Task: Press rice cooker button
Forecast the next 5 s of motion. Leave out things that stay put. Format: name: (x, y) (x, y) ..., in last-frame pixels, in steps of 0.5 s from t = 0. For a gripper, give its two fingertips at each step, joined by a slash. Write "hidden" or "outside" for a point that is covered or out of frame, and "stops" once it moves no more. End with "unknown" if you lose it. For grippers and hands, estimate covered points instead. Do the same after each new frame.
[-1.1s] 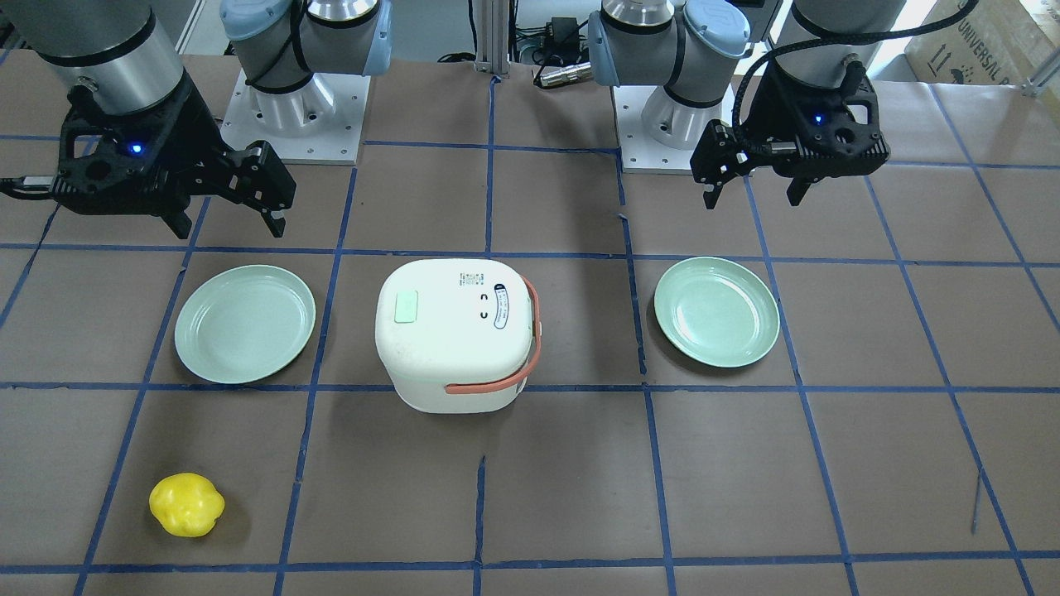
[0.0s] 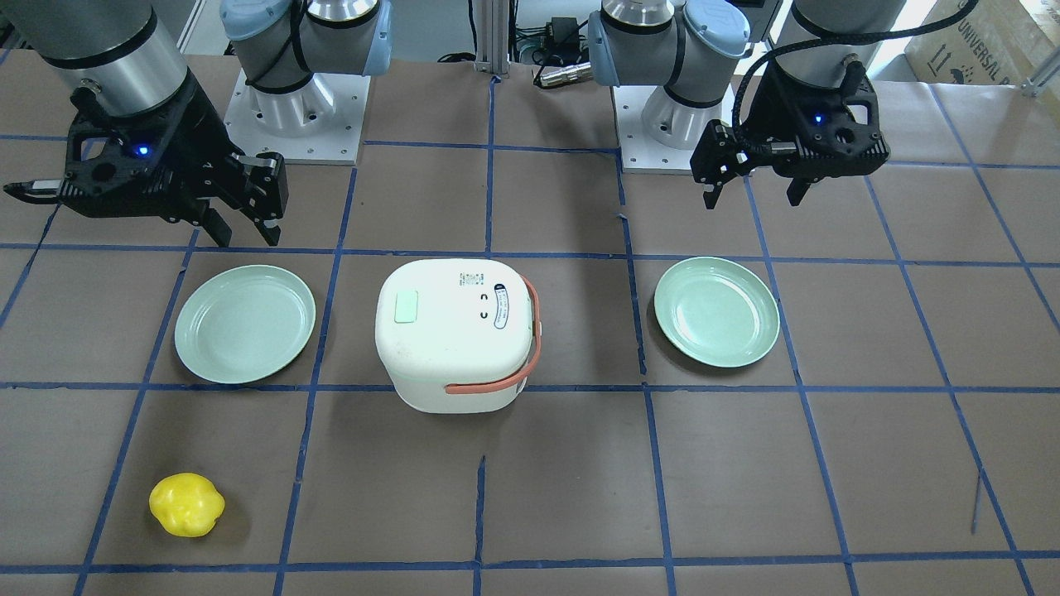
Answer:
left gripper: (225, 245)/(273, 243) (279, 256)/(311, 254) (333, 267)/(348, 265) (366, 279)/(374, 277) (384, 293)/(391, 290) (399, 305)/(406, 302) (401, 308)/(407, 305) (402, 311)/(408, 308) stops

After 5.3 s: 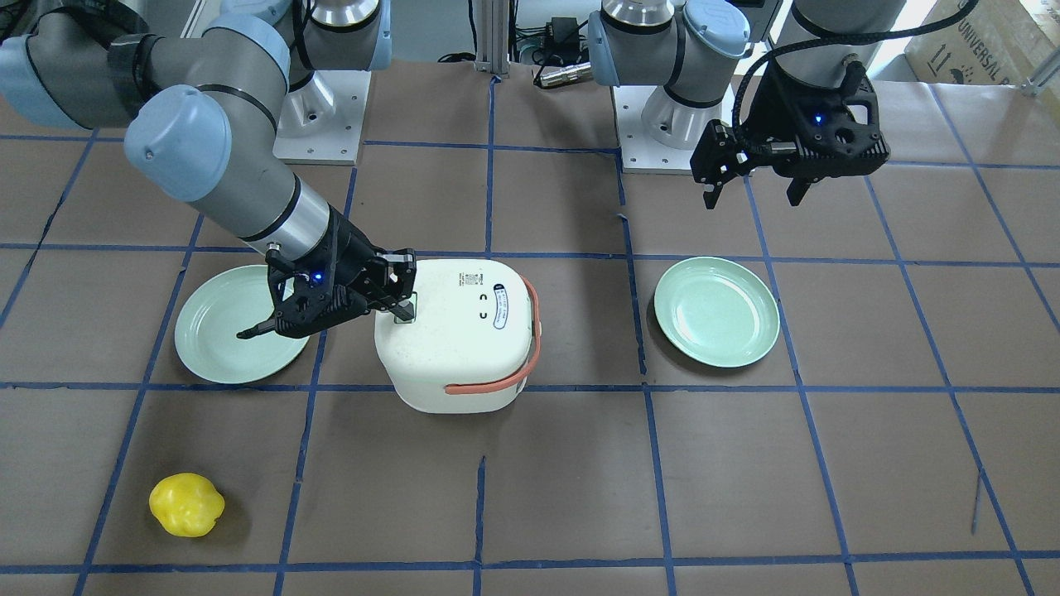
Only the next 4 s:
left gripper: (406, 320)/(411, 316) (341, 289)/(376, 282) (275, 258)/(342, 247) (211, 229)/(308, 214) (192, 232)/(289, 220) (178, 255)/(277, 244) (174, 259)/(272, 249) (173, 243)/(270, 236) (172, 227)/(268, 223)

